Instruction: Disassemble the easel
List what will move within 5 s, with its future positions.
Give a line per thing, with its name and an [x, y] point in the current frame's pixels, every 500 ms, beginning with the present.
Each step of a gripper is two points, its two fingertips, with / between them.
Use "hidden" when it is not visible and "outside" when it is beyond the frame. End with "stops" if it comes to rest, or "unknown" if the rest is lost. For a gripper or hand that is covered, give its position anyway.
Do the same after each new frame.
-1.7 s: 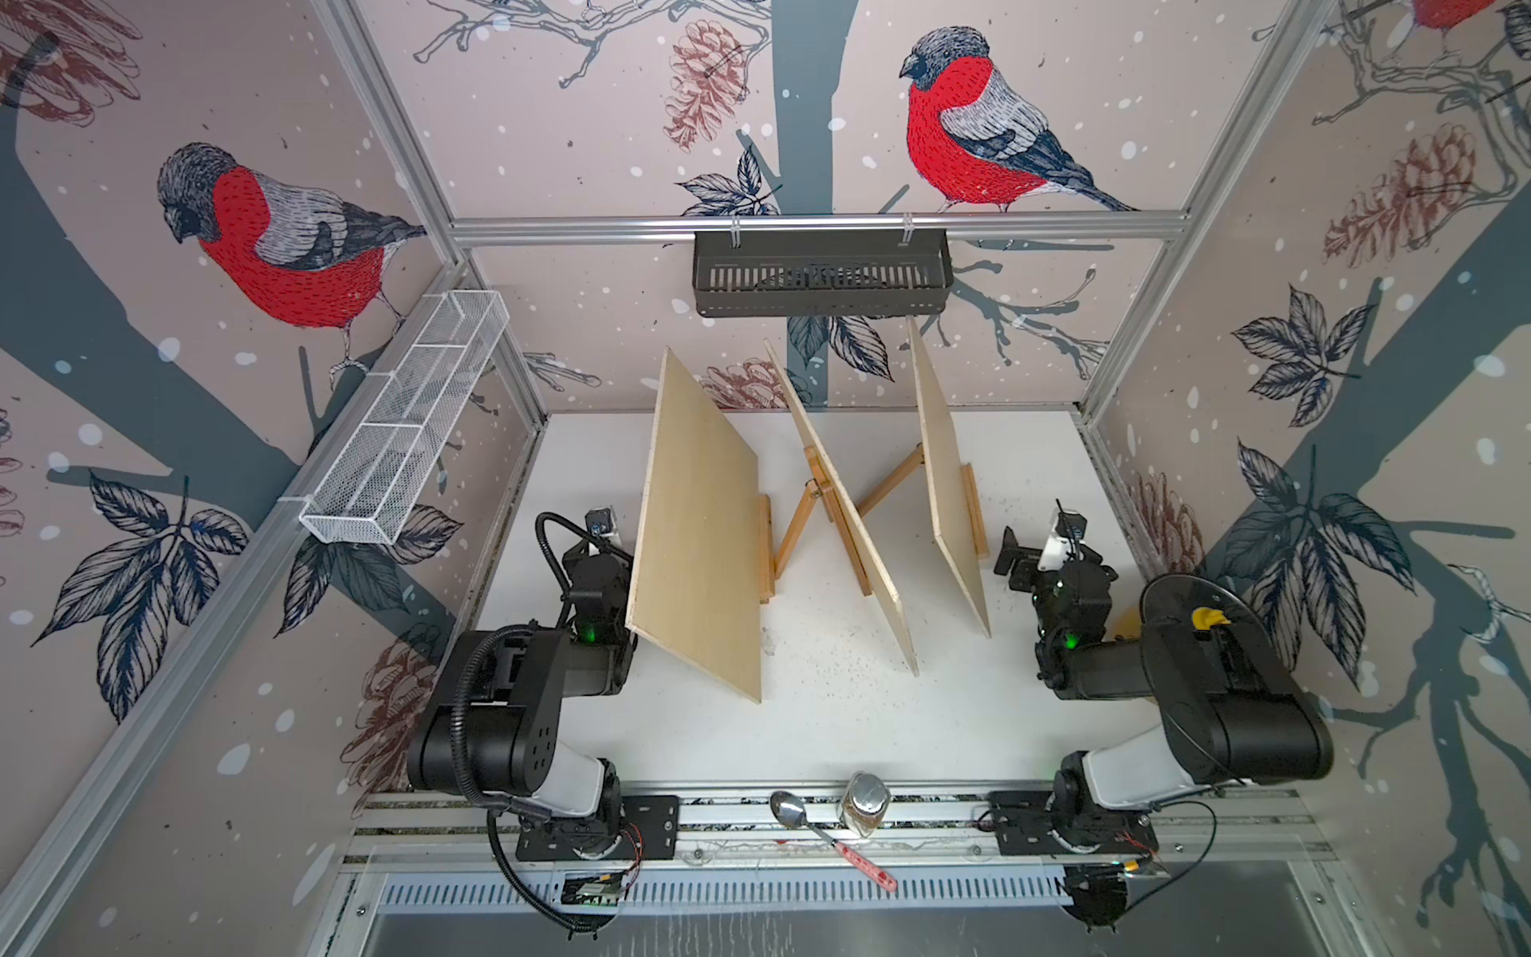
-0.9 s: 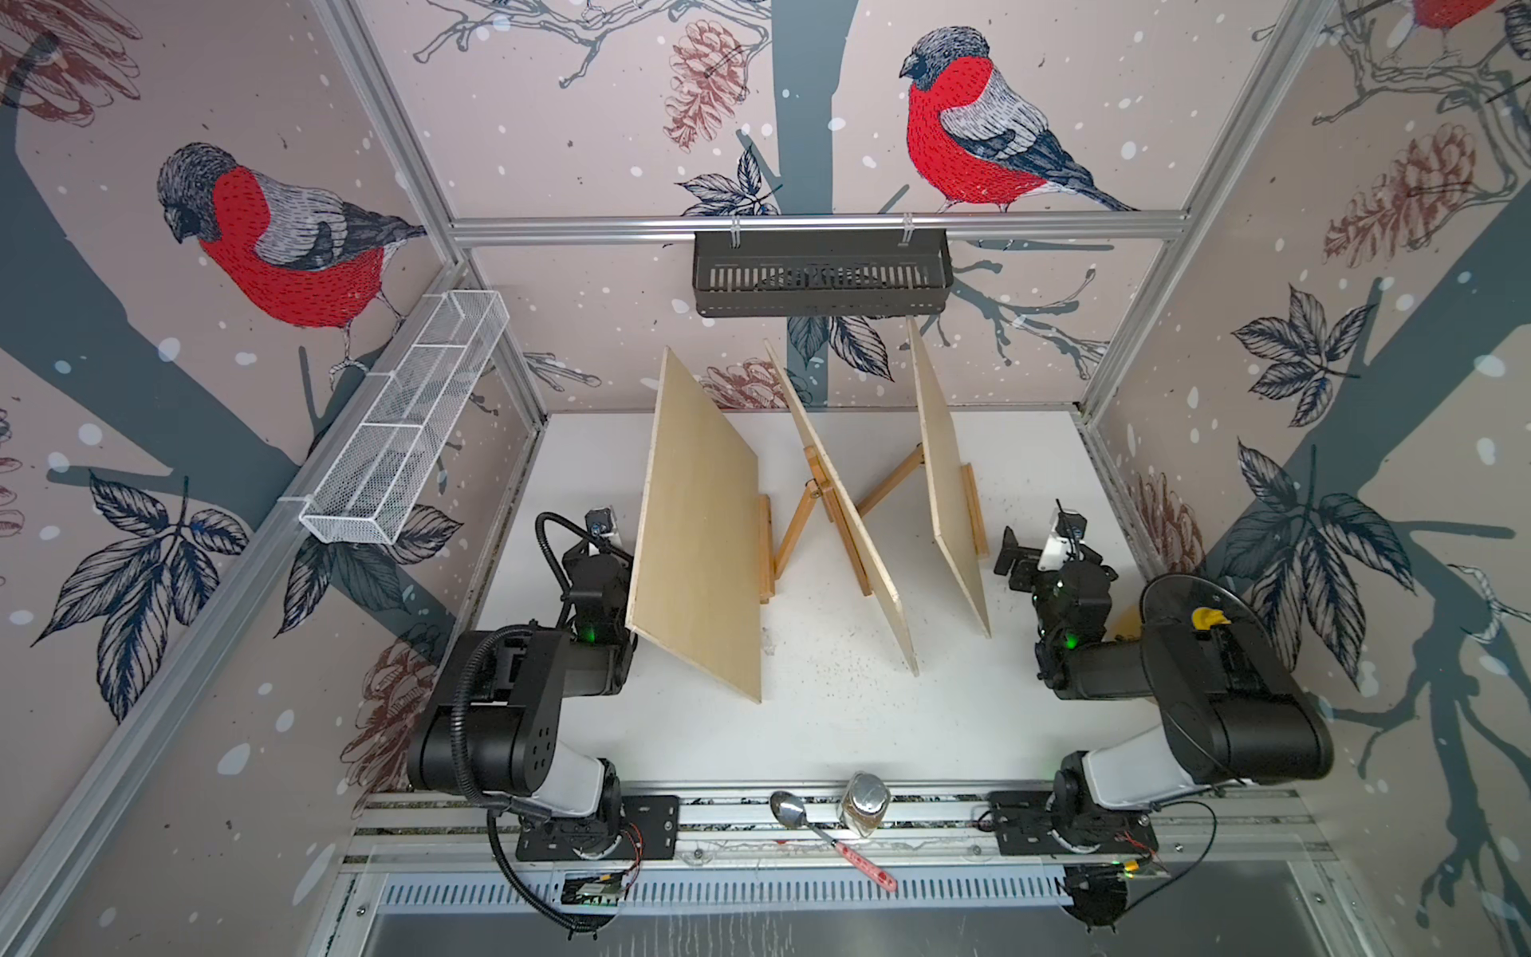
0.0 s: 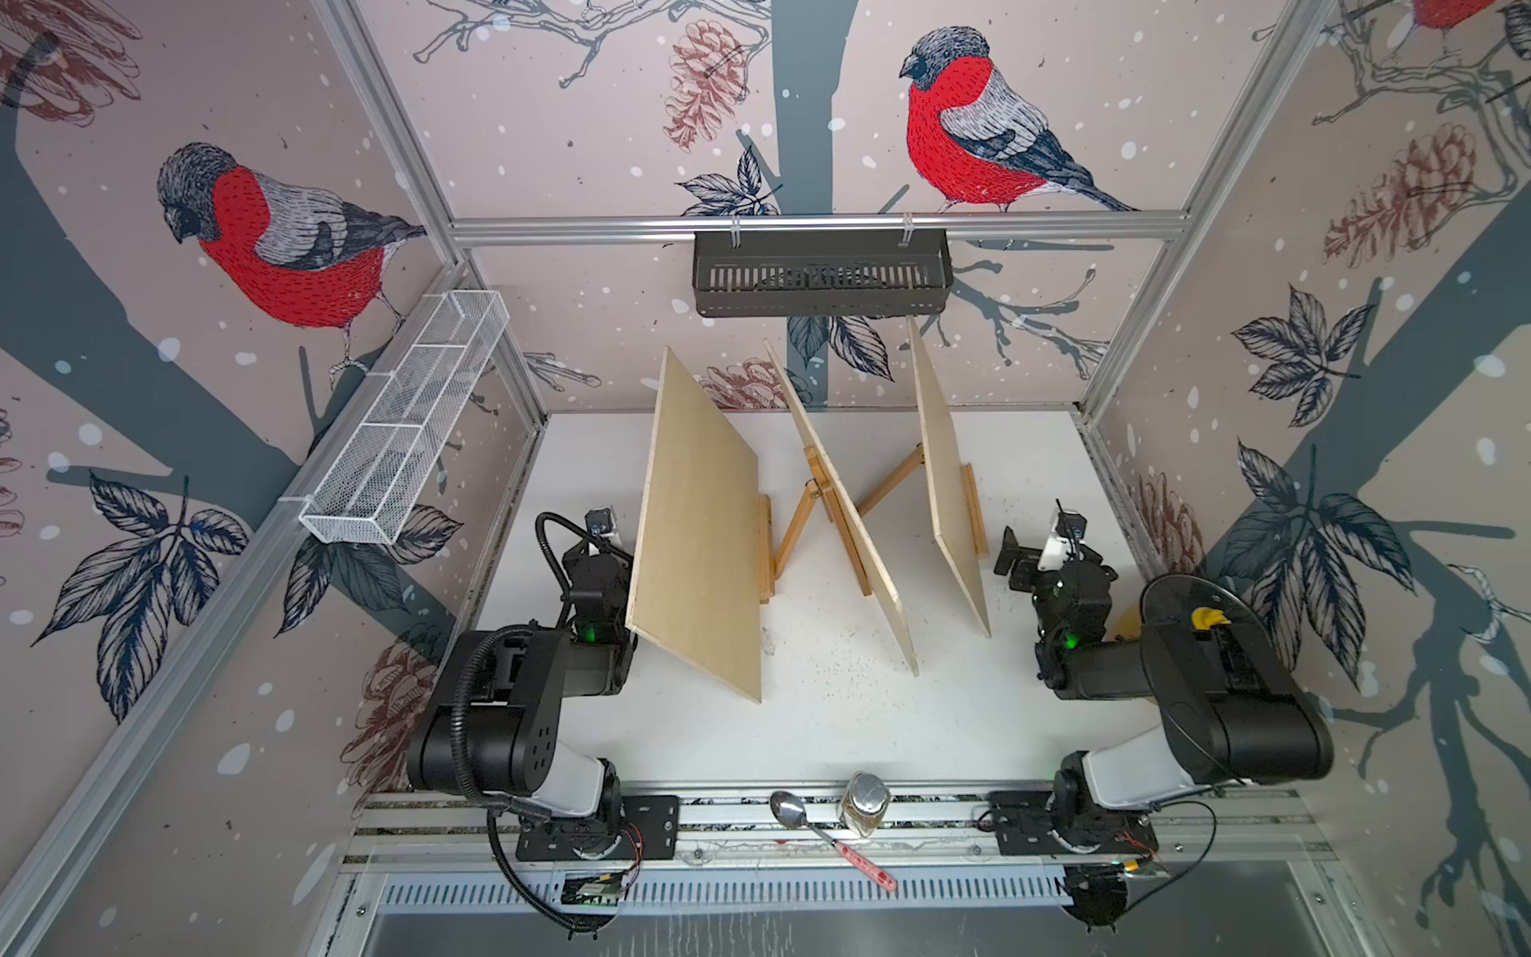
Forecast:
robot's left gripper: [590, 538]/[648, 530] [590, 538]/[648, 530] [590, 538]/[648, 530] [590, 538]/[648, 530] [591, 538]/[648, 530] [591, 538]/[647, 530] [543, 528]/[597, 504] [489, 502]/[553, 467] [553, 425]/[590, 415] [624, 420]/[655, 414] [641, 445]/[666, 441]
robot's right gripper: [1008, 531]/[1068, 539] [1008, 531]/[1068, 539] [1008, 531]/[1068, 539] [1008, 531]/[1068, 539] [1008, 531]/[1068, 539] [1008, 531]/[1068, 539] [1009, 531]/[1070, 539] [1028, 486]/[1086, 499] [1020, 454]/[1078, 464] [973, 462]/[1028, 462] [973, 462]/[1028, 461]

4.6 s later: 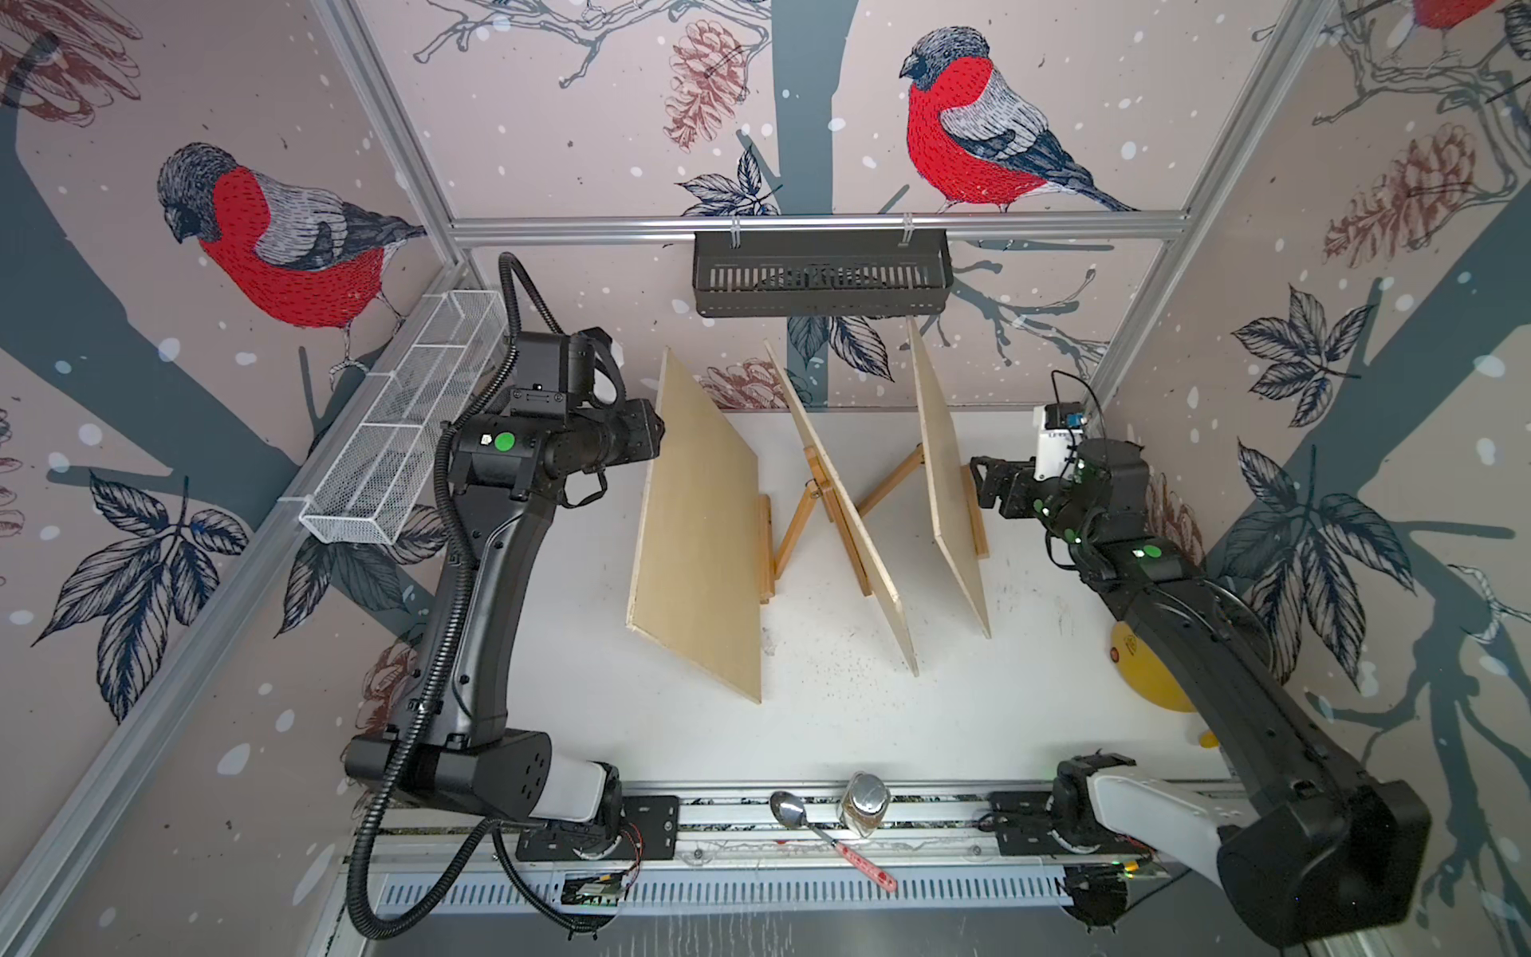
large plywood board: [703, 526] [703, 526] [704, 526] [708, 525] [710, 515] [712, 506] [680, 502] [624, 502] [622, 510] [632, 495] [597, 481]
small wooden easel: [720, 519] [720, 519] [720, 519] [720, 519] [720, 519] [720, 519] [718, 519] [715, 519] [687, 515] stops
robot's left gripper: [633, 430]/[661, 425] [641, 447]/[666, 443] [657, 448]/[676, 445] [684, 447]/[687, 446] [685, 447]/[690, 446] [689, 440]/[693, 439] [655, 428]/[660, 428] [586, 436]/[593, 435] [584, 446]/[591, 445] [595, 432]/[601, 431] [533, 426]/[540, 425]

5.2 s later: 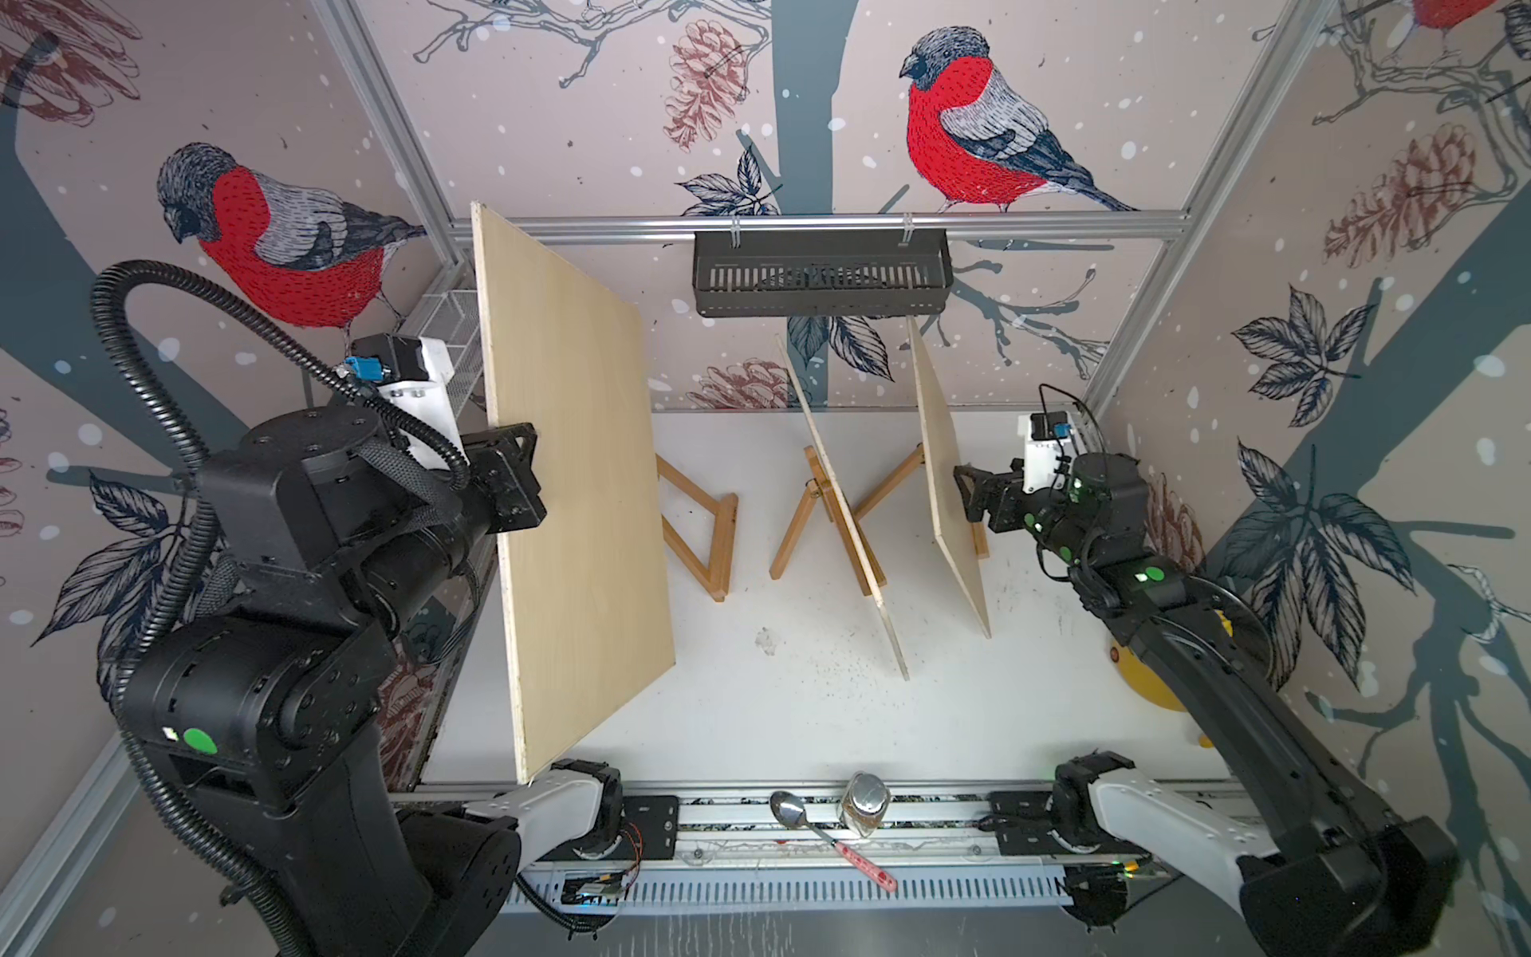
large plywood board: [579, 476] [562, 519] [586, 525] [585, 510] [608, 511] [633, 515] [653, 522] [637, 541] [640, 542] [651, 538] [653, 535]
small wooden easel: [682, 514] [682, 514] [682, 514] [682, 514] [691, 512] [697, 512] [698, 513] [682, 519] [700, 521] [726, 515] [743, 508]
robot's left gripper: [526, 426]/[533, 425] [512, 454]/[520, 452] [552, 456]/[558, 455] [580, 449]/[585, 449] [600, 443]/[605, 443] [630, 446]/[634, 446] [643, 448]/[648, 447] [590, 476]/[594, 475] [600, 482]/[603, 480] stops

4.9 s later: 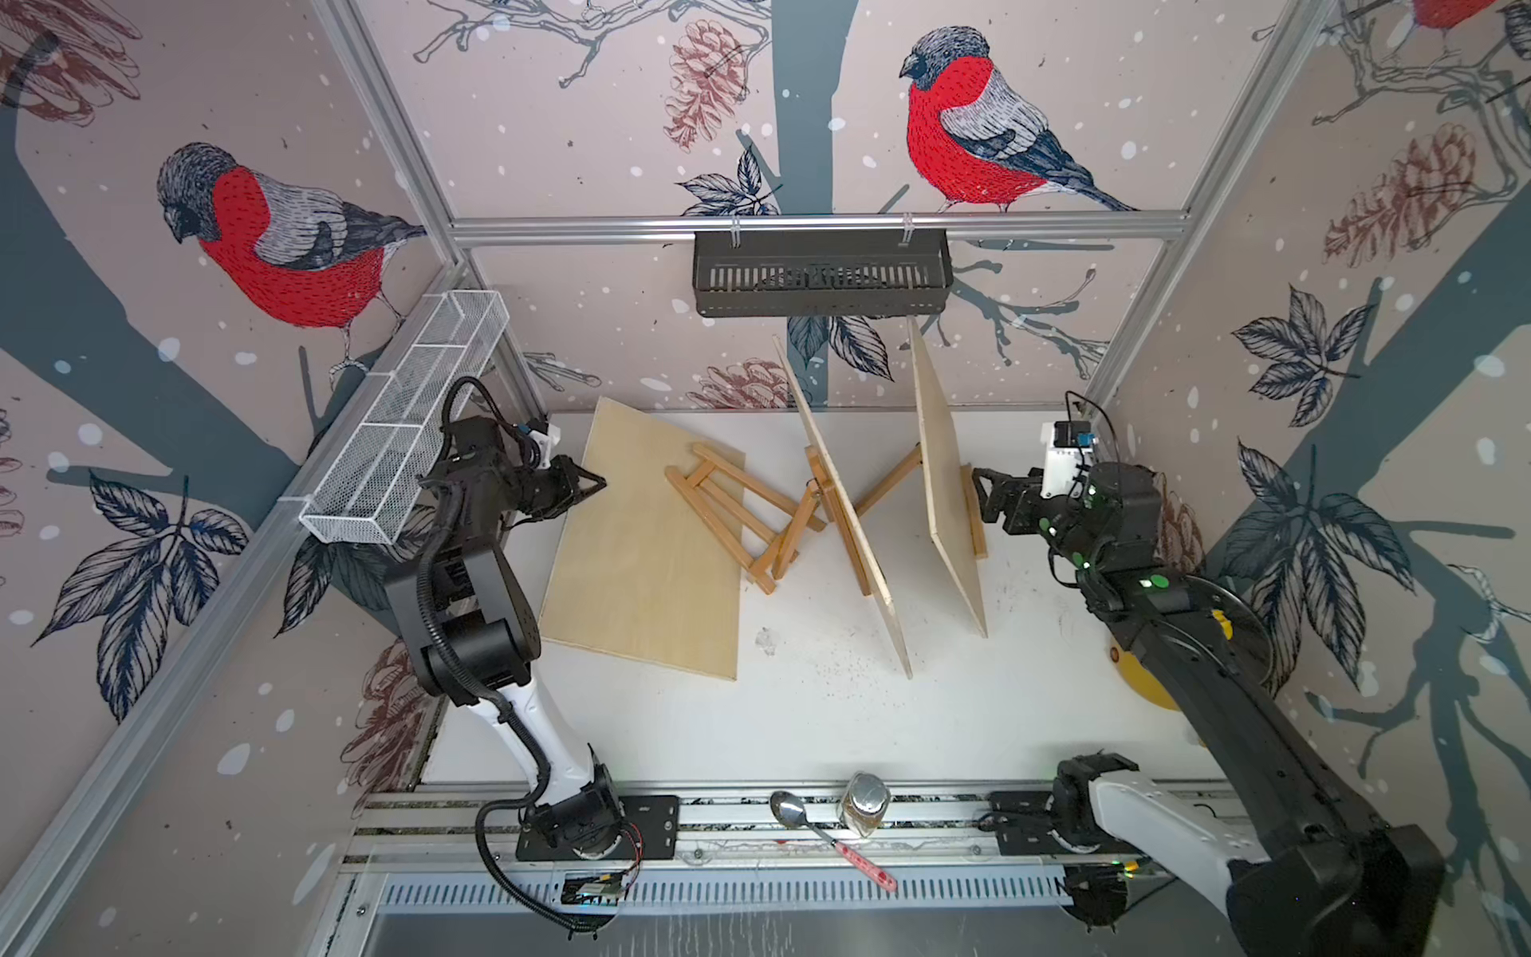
robot's left gripper: [597, 490]/[601, 487] [596, 487]/[602, 483] [573, 497]/[586, 490] [527, 520]/[545, 514] [599, 486]/[612, 483] [698, 492]/[708, 488] [716, 483]/[731, 478] [715, 499]/[730, 495] stops

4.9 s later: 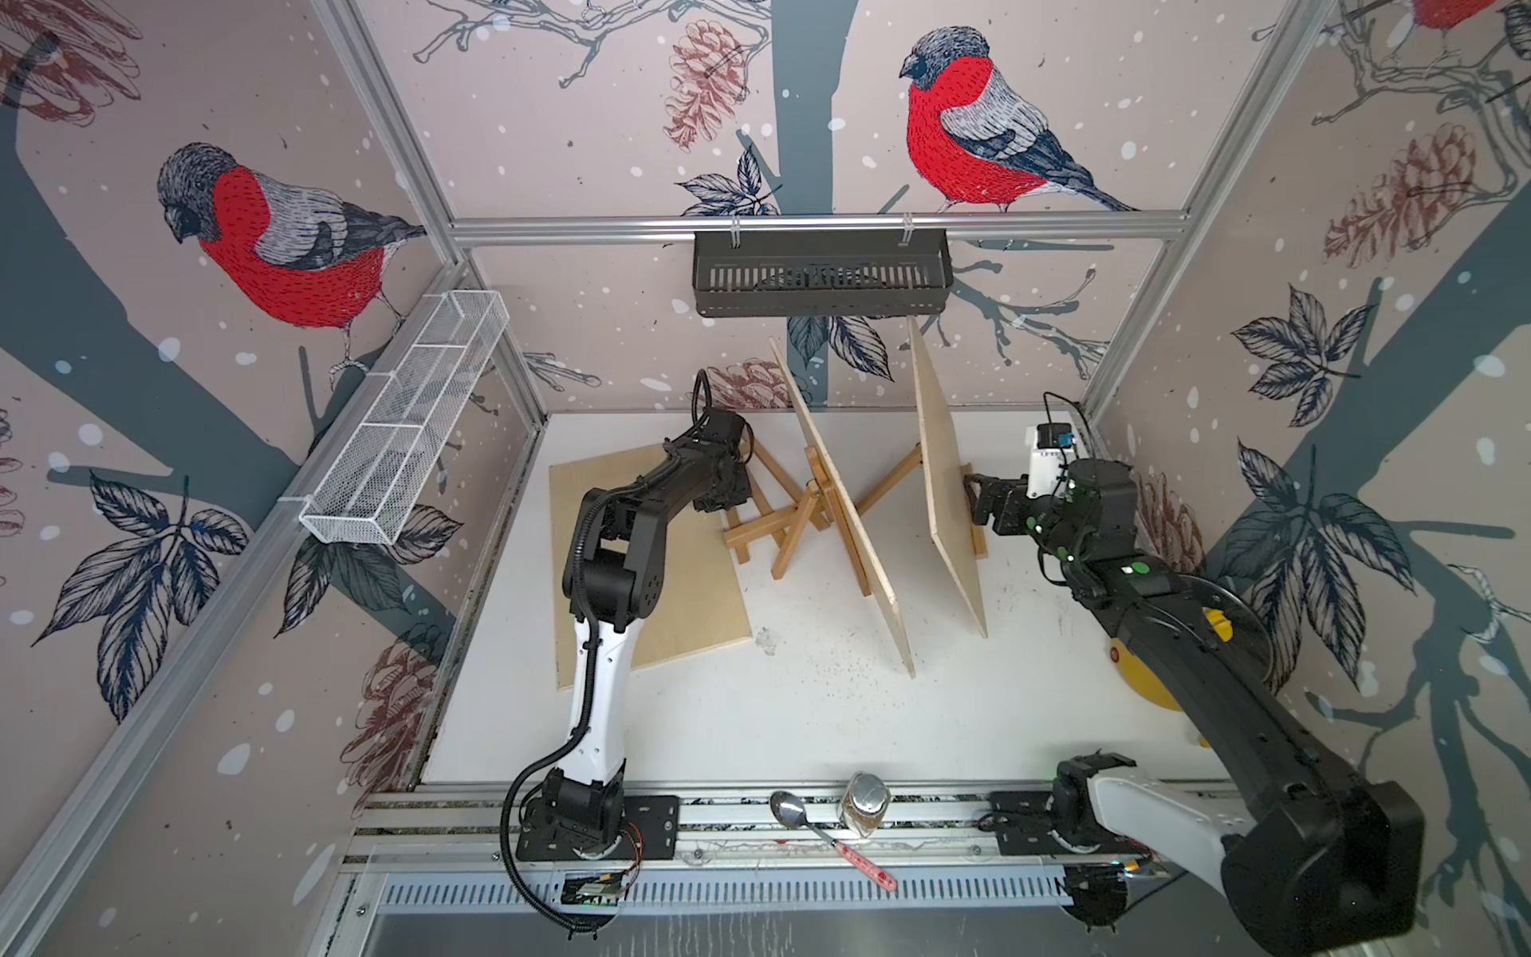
small wooden easel: [754, 493] [744, 495] [711, 480] [677, 464] [655, 455] [677, 467] [691, 463] stops
robot's left gripper: [720, 500]/[735, 496] [720, 503]/[728, 500] [699, 470]/[708, 469] [644, 459]/[656, 458] [587, 458]/[601, 457] [619, 467]/[633, 468] [633, 459]/[647, 460] stops
robot's right gripper: [966, 479]/[1019, 479] [965, 480]/[1017, 479] [963, 480]/[1015, 480] [970, 475]/[1024, 474] [996, 453]/[1054, 445] [826, 501]/[875, 454] [736, 496]/[802, 458] [723, 487]/[785, 454] [722, 486]/[777, 457] [742, 473]/[767, 460] [729, 473]/[774, 449]

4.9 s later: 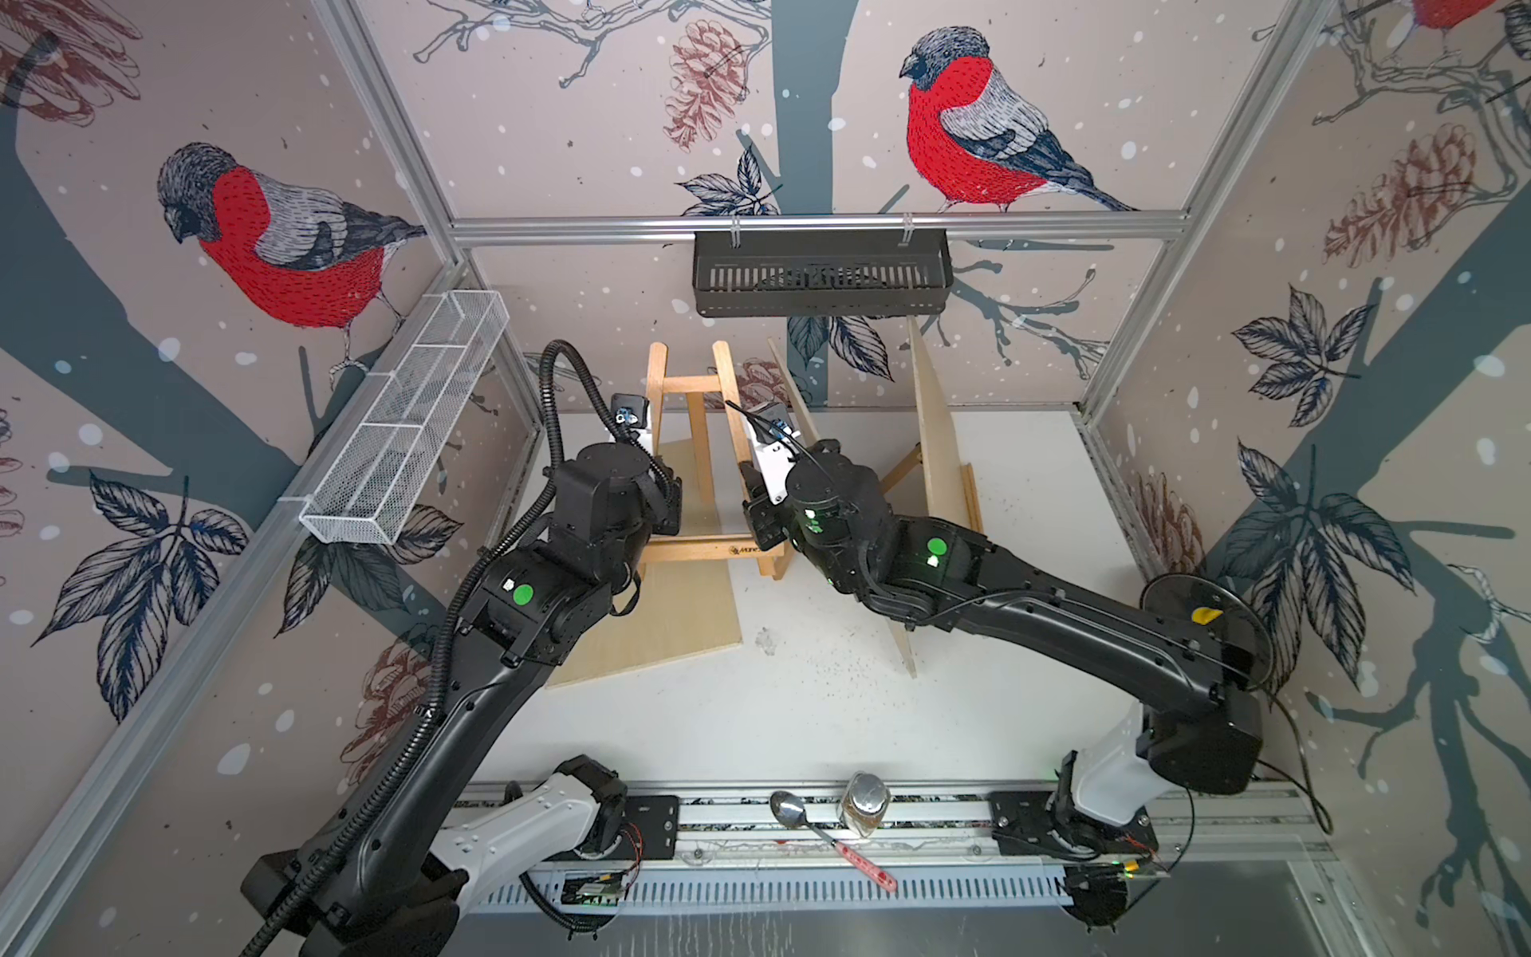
small wooden easel: [703, 462] [701, 462] [703, 458] [703, 462] [711, 445] [792, 359] [953, 368] [1115, 378] [1079, 427] [1059, 459] [1053, 471]
robot's left gripper: [644, 458]/[658, 459] [642, 458]/[656, 459] [642, 457]/[656, 459] [643, 449]/[672, 452] [630, 434]/[670, 439] [612, 440]/[664, 448] [575, 452]/[629, 447] [587, 444]/[635, 436] [621, 450]/[663, 444] stops
robot's right gripper: [742, 466]/[763, 455] [717, 472]/[768, 445] [728, 465]/[750, 454] [742, 451]/[756, 443] [757, 435]/[770, 424] [832, 359]/[848, 351] [1103, 298]/[1124, 299] [1145, 378]/[1161, 382] [1107, 427]/[1121, 430] [1081, 465]/[1093, 468] [1074, 464]/[1087, 464]

